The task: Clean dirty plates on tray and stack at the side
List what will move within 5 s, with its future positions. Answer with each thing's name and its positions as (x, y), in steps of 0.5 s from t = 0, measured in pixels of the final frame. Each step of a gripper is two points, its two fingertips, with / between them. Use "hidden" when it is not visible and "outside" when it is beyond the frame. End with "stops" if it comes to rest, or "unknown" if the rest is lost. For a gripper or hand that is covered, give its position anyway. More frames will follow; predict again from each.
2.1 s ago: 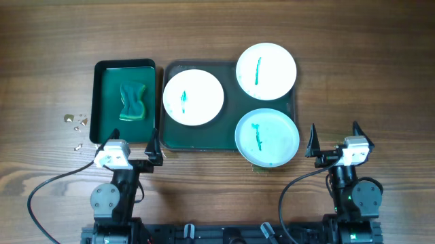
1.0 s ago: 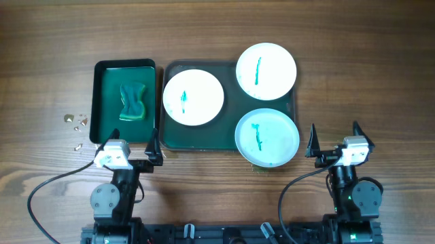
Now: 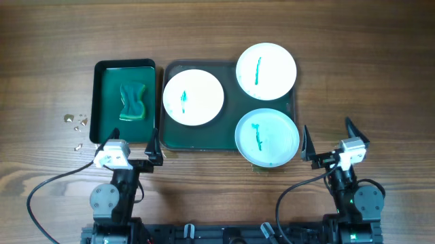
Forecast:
green sponge: (133, 102) (133, 102) (133, 102) (133, 102) (133, 102) (133, 102) (133, 102) (133, 102) (133, 104) (146, 92) (173, 102)
robot's left gripper: (118, 129)/(153, 129) (116, 116)/(152, 116) (118, 102)/(155, 99) (132, 102)/(165, 97) (119, 116)/(151, 102) (101, 125)/(132, 107) (114, 115)/(139, 106) (122, 102)/(143, 99) (134, 103)/(134, 103) (148, 84)/(148, 84) (181, 105)/(181, 104)
robot's right gripper: (305, 126)/(344, 118) (304, 118)/(342, 105) (290, 90)/(320, 84) (271, 84)/(291, 86) (222, 89)/(235, 89) (220, 101)/(223, 101) stops

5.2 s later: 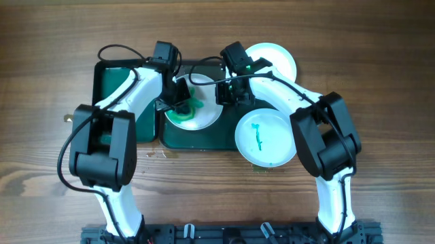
green sponge: (184, 106) (194, 105) (184, 106) (199, 92) (198, 108) (196, 100) (197, 101) (213, 99) (192, 103) (188, 109) (160, 68)
robot's left gripper: (183, 104)/(183, 104) (193, 103)/(193, 103) (186, 104)/(186, 104) (193, 90)/(193, 90) (187, 112)/(187, 112) (205, 93)/(205, 93) (184, 106)/(185, 106) (213, 95)/(213, 95) (187, 103)/(188, 103) (187, 110)/(187, 110) (159, 56)/(159, 56)

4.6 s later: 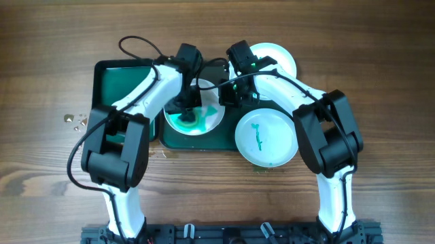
green sponge: (187, 110) (154, 57) stops
white plate: (194, 107) (195, 104) (209, 96) (206, 93) (204, 89) (200, 106) (286, 83) (326, 89) (330, 99) stops
robot's left gripper: (187, 111)/(187, 111) (151, 54)/(151, 54) (150, 56)/(150, 56) stops
robot's right gripper: (222, 103)/(223, 103) (224, 103)/(224, 103) (238, 85)/(238, 85) (231, 79)/(231, 79) (230, 75)/(230, 75) (227, 89)/(227, 89) (320, 70)/(320, 70) (355, 109)/(355, 109) (349, 118)/(353, 122) (306, 127)/(311, 130) (291, 141)/(292, 141)

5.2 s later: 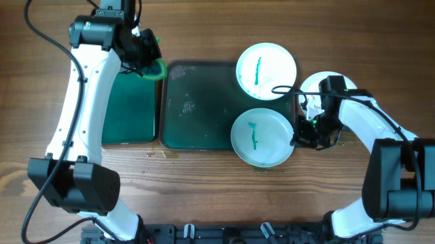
green sponge: (154, 60) (154, 61) (154, 62) (154, 64) (179, 85) (203, 106) (209, 111) (203, 106) (212, 105) (217, 103) (197, 96)
pale blue plate: (262, 138) (239, 129) (226, 120) (214, 111) (212, 109) stops
robot's left gripper: (150, 58)/(150, 58) (150, 59)/(150, 59) (150, 61)/(150, 60) (151, 61)/(151, 61) (182, 81)/(182, 81) (203, 105)/(203, 105) (220, 111)/(220, 111) (198, 105)/(198, 105) (215, 112)/(215, 112) (221, 98)/(221, 98) (192, 106)/(192, 106)
robot's right gripper: (292, 144)/(292, 144) (251, 122)/(251, 122) (235, 116)/(236, 117) (240, 110)/(244, 112) (240, 112)/(240, 112) stops

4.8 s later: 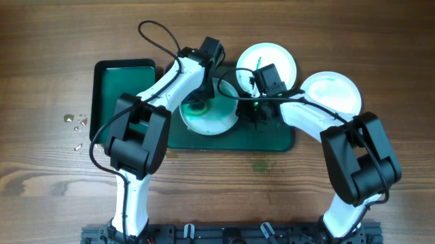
green sponge: (196, 99) (199, 89) (189, 82) (179, 75) (175, 72) stops
pale blue plate: (209, 106) (210, 110) (224, 107) (238, 104) (242, 94) (235, 115) (323, 86) (327, 93) (330, 99) stops
robot's left gripper: (192, 100)/(192, 100) (199, 89)/(199, 89) (173, 70)/(173, 70) stops
robot's right gripper: (238, 112)/(238, 112) (238, 116)/(238, 116) (254, 113)/(254, 113) (269, 105)/(269, 105) (260, 96)/(261, 96) (262, 105)/(263, 105) (352, 98)/(352, 98) (361, 104)/(366, 108) (330, 65)/(348, 73) (289, 63)/(300, 66) (293, 75)/(293, 75)

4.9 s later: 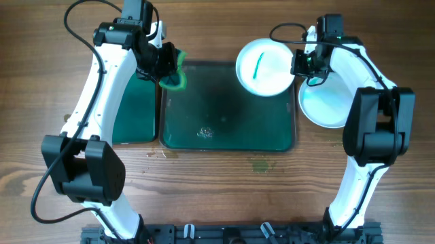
green sponge: (174, 70) (174, 70) (174, 73) (188, 89) (201, 98) (208, 96) (211, 100) (215, 105) (213, 91) (207, 97) (220, 102)
white plate: (265, 67) (229, 98) (220, 102) (214, 102) (214, 102) (213, 99) (212, 102) (212, 105) (212, 101) (210, 104) (211, 100)
robot's left gripper: (173, 70)/(174, 70) (173, 70)/(174, 70) (174, 71)/(174, 71) (188, 89)/(188, 89) (202, 99)/(202, 99) (221, 92)/(221, 92) (197, 101)/(197, 101) (223, 113)/(223, 113) (204, 84)/(204, 84) (214, 111)/(214, 111) (220, 102)/(220, 102)
robot's right gripper: (293, 70)/(293, 70) (259, 97)/(259, 97) (244, 103)/(251, 105) (241, 106)/(242, 106) stops

